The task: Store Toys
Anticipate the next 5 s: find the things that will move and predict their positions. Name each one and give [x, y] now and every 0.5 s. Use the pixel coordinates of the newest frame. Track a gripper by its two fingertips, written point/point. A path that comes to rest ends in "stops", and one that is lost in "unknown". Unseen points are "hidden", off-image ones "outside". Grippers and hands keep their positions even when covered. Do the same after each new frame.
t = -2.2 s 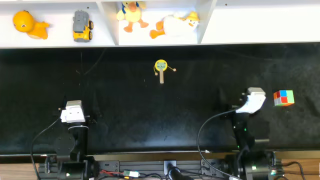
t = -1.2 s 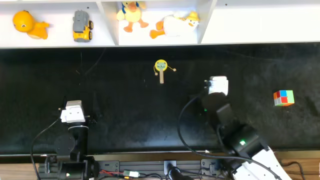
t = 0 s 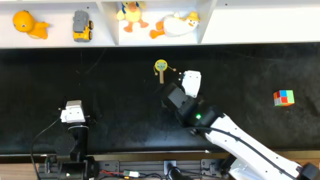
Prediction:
robot's right gripper: [171, 93]/[197, 95] [167, 92]/[192, 94] [161, 90]/[186, 91] [158, 85]/[182, 86] [158, 79]/[181, 79] [155, 80]/[178, 78] [153, 79]/[176, 76] [157, 78]/[178, 76] [158, 79]/[174, 78] [161, 79]/[169, 78] [163, 78]/[166, 78]

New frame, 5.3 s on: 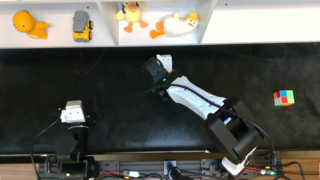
yellow rattle drum: [162, 69] [178, 75] hidden hidden hidden [234, 64] [234, 40] [231, 33] [229, 26] [226, 23] [224, 19]
robot's right gripper: [165, 81]/[168, 80] [174, 82]/[177, 81] [192, 90]/[194, 89] [212, 90]/[215, 90] [225, 88]/[229, 88] [233, 79]/[236, 79] [236, 56]/[239, 55] [237, 47]/[240, 46] [231, 38]/[235, 37] [229, 32]/[232, 31] [226, 30]/[229, 29]

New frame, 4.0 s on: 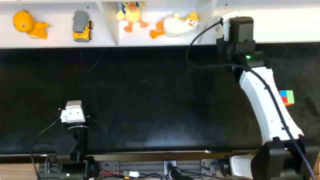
yellow rattle drum: [229, 26] [226, 23] [224, 19] [224, 19] [226, 19] [224, 21] stops
robot's right gripper: [231, 38]/[235, 37] [229, 32]/[232, 31] [226, 30]/[229, 29] [223, 30]/[227, 29] [226, 31]/[230, 31] [222, 31]/[230, 29] [215, 33]/[230, 30] [214, 41]/[233, 37] [215, 59]/[241, 54] [217, 76]/[243, 71] [215, 74]/[241, 68]

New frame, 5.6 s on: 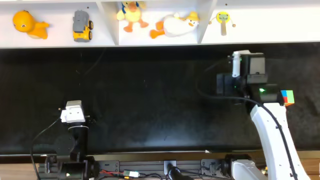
robot's right gripper: [222, 82]/[249, 78] [245, 93]/[273, 91] [265, 115]/[293, 114] [276, 115]/[305, 110] [283, 113]/[311, 106] [277, 110]/[305, 108] [276, 100]/[304, 101] [272, 98]/[298, 99] [273, 98]/[300, 99] [271, 99]/[296, 101] [276, 99]/[294, 101]

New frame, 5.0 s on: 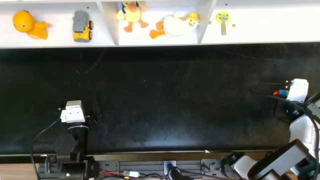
multicolored puzzle cube: [283, 98] [282, 97] [280, 95] [287, 88] [295, 71] [298, 50] [290, 39] [282, 25] [274, 24] stops
robot's right gripper: [276, 99]/[294, 101] [279, 100]/[292, 101] [276, 98]/[289, 98] [283, 91]/[296, 91] [290, 74]/[305, 73] [293, 55]/[308, 52] [285, 42]/[300, 39] [277, 28]/[291, 24] [269, 27]/[283, 23] stops

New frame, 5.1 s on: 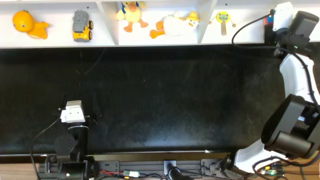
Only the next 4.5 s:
robot's right gripper: [270, 27]/[283, 23] [269, 27]/[285, 23] [264, 30]/[290, 24] [264, 34]/[292, 28] [245, 49]/[273, 43] [211, 59]/[237, 51] [212, 74]/[239, 71] [210, 88]/[236, 85] [205, 95]/[230, 90] [218, 92]/[244, 91]

